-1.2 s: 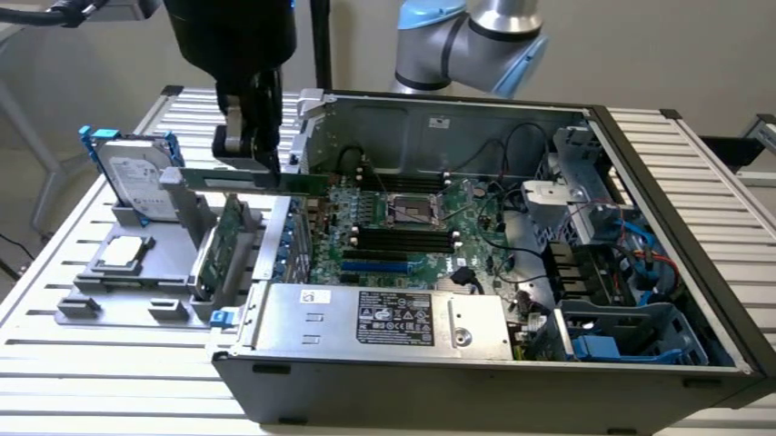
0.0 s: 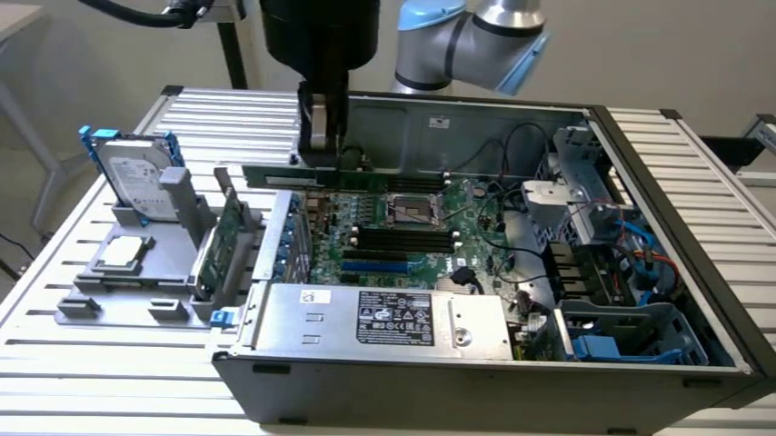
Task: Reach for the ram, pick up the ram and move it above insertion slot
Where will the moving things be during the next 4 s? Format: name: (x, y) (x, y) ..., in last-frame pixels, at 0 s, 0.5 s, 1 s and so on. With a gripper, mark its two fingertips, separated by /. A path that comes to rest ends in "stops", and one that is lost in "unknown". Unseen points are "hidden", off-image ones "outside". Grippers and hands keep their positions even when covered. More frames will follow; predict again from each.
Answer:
green RAM stick: (315, 180) (335, 177) (353, 170) (369, 160) (378, 152) (388, 144) (395, 135) (401, 130) (407, 127)
black robot gripper: (326, 183)/(327, 177) (346, 180)/(347, 174) (364, 174)/(365, 168) (380, 165)/(381, 159) (391, 157)/(392, 151) (400, 149)/(401, 143) (406, 139)/(407, 134) (412, 134)/(413, 129) (418, 131)/(420, 126)

